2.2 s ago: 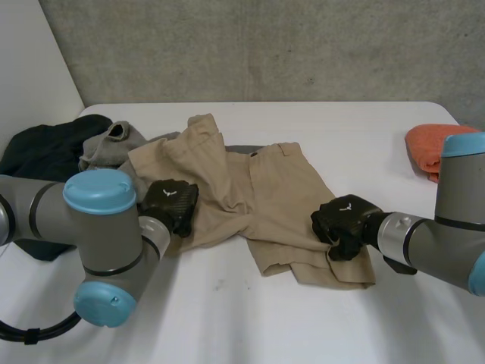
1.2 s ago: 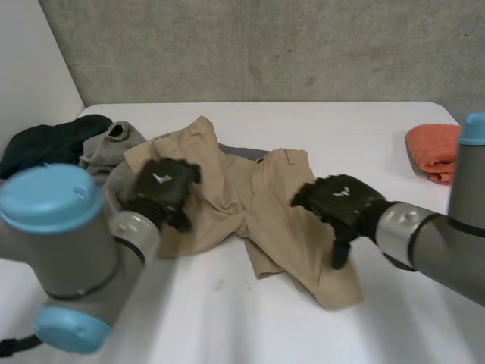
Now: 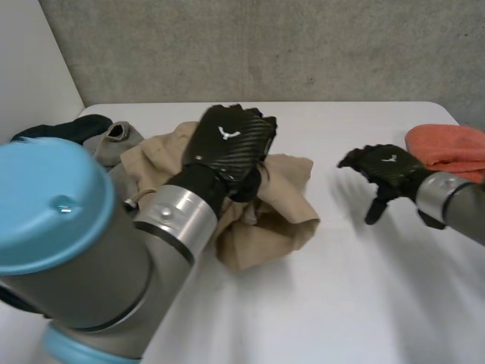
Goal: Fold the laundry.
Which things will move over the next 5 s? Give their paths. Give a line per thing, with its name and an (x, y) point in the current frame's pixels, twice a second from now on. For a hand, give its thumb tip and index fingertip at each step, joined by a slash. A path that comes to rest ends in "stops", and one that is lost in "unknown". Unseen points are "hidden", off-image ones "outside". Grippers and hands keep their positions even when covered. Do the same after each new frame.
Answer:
tan shorts: (221, 193) (212, 193) (322, 186) (300, 228) (299, 238) (299, 240) (299, 240) (314, 215) (339, 172) (345, 133) (349, 133)
left robot hand: (256, 186)/(270, 152) (220, 165)/(233, 135) (186, 167)/(201, 143) (169, 162)/(182, 117) (187, 229)/(197, 187) (174, 268)/(183, 226) (180, 281)/(188, 243) (179, 221)/(188, 180) (170, 113)/(181, 65) (180, 89)/(186, 35) (228, 188)/(228, 138)
right robot hand: (370, 221)/(339, 165) (296, 195)/(281, 168) (404, 141)/(386, 112) (363, 199)/(344, 174) (360, 218)/(341, 191) (360, 221)/(340, 193) (359, 221)/(339, 193) (373, 175)/(355, 148) (396, 100)/(382, 72) (394, 60)/(380, 28) (374, 67)/(355, 31)

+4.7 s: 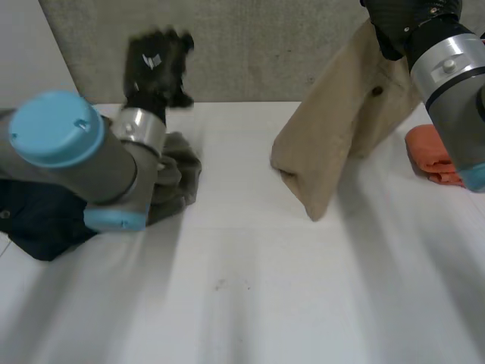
tan shorts: (343, 118) (353, 144) (314, 155) (302, 163) (326, 177) (290, 102) (254, 27) (269, 100) (285, 173) (298, 227) (303, 206)
gray towel: (139, 175) (139, 175) (139, 175) (139, 175) (139, 175) (139, 176) (139, 177) (139, 177) (139, 177) (140, 179) (140, 190)
left robot hand: (189, 102)/(191, 45) (255, 246)/(252, 199) (268, 240)/(254, 196) (278, 225)/(260, 193) (180, 177)/(176, 154) outside outside outside outside (216, 205)/(232, 168) (230, 125)/(249, 59)
right robot hand: (386, 53)/(371, 19) (365, 76)/(345, 39) (302, 82)/(279, 42) (277, 93)/(252, 49) (390, 105)/(368, 70) outside outside outside outside (398, 233)/(383, 202) (407, 158)/(394, 99)

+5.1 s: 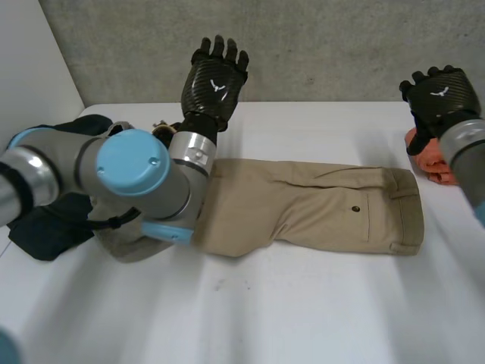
tan shorts: (303, 206) (303, 206) (320, 209) (313, 214) (306, 219) (300, 225) (301, 230) (300, 234) (299, 234) (298, 234) (293, 225)
left robot hand: (226, 124)/(244, 53) (229, 202)/(252, 123) (226, 209)/(249, 130) (238, 200)/(257, 125) (251, 192)/(265, 120) (262, 190)/(274, 120) (269, 213)/(286, 142) (270, 225)/(293, 153) (263, 224)/(293, 148) (256, 222)/(293, 142) (255, 223)/(296, 142)
right robot hand: (411, 152)/(403, 86) (401, 255)/(384, 203) (424, 228)/(415, 201) (397, 211)/(384, 173) (370, 194)/(353, 144) (347, 186)/(327, 128) (342, 220)/(322, 164) (338, 246)/(316, 190) (334, 260)/(311, 199) (330, 274)/(306, 209) (325, 253)/(305, 198)

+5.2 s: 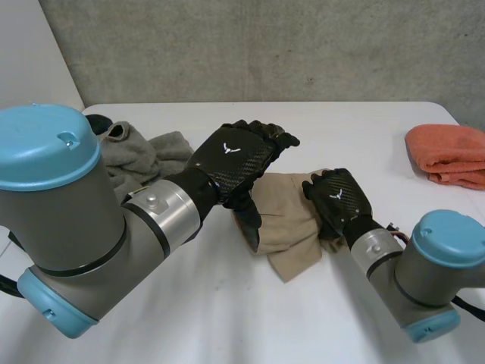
tan shorts: (291, 220) (311, 136) (360, 139) (410, 142) (450, 145) stops
gray towel: (140, 190) (140, 190) (140, 190) (140, 190) (140, 190) (142, 191) (143, 192) (175, 202) (214, 213) (254, 224) (292, 216)
left robot hand: (257, 224)/(298, 143) (245, 204)/(284, 118) (247, 202)/(286, 116) (249, 201)/(287, 113) (230, 199)/(267, 115) (131, 199)/(157, 139) (124, 188)/(139, 155) (147, 200)/(162, 170) (171, 217)/(189, 186) (196, 235)/(217, 202) (193, 178)/(208, 148)
right robot hand: (323, 235)/(305, 188) (346, 129)/(334, 97) outside outside outside (370, 195)/(344, 124) (375, 221)/(346, 155) (360, 247)/(333, 189) (340, 270)/(316, 222) (320, 294)/(299, 254) (379, 193)/(358, 159)

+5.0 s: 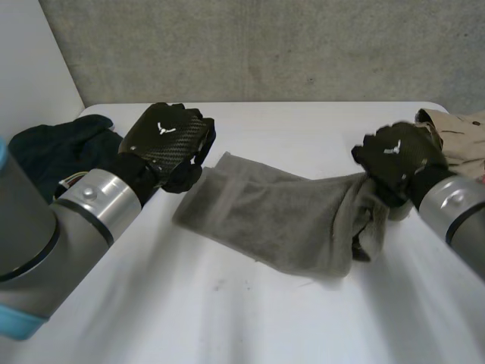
gray towel: (292, 216) (299, 173) (283, 160) (270, 183) (276, 216) (269, 215) (259, 212) (261, 180) (280, 103) (289, 93) (282, 182)
left robot hand: (193, 178)/(208, 148) (204, 241)/(219, 178) (220, 234)/(217, 196) (180, 193)/(178, 166) (184, 197)/(187, 175) (177, 195)/(180, 172) (167, 191)/(170, 167) (161, 188)/(164, 163) outside outside outside
right robot hand: (379, 193)/(358, 159) (337, 121)/(320, 89) (301, 99)/(282, 62) (327, 146)/(308, 115) (345, 179)/(313, 122) (339, 192)/(317, 138) (322, 219)/(307, 182) (312, 236)/(302, 209) outside outside outside

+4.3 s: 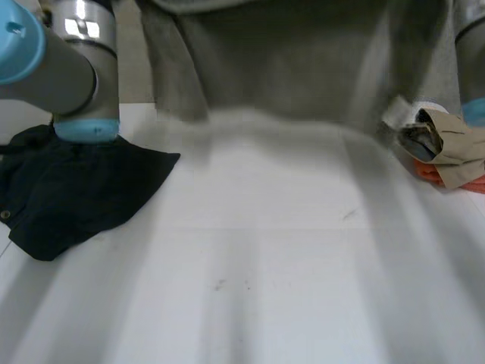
gray towel: (292, 57) (285, 146) (278, 236) (244, 197) (203, 125) (197, 136) (159, 171) (220, 179) (273, 196) (286, 236) (284, 236)
left robot hand: outside outside (145, 307)/(163, 281) (140, 190)/(151, 164) (134, 44)/(136, 19) (142, 95)/(154, 55) (120, 95)/(138, 47) (144, 120)/(160, 78) (166, 152)/(181, 112) (170, 205)/(187, 152) (141, 230)/(158, 179)
right robot hand: outside outside (446, 292)/(421, 267) (449, 181)/(432, 152) (452, 42)/(447, 8) (349, 167)/(325, 105) (233, 205)/(208, 167) (300, 207)/(279, 176) (356, 212)/(336, 179) (380, 224)/(348, 159) (408, 206)/(381, 162)

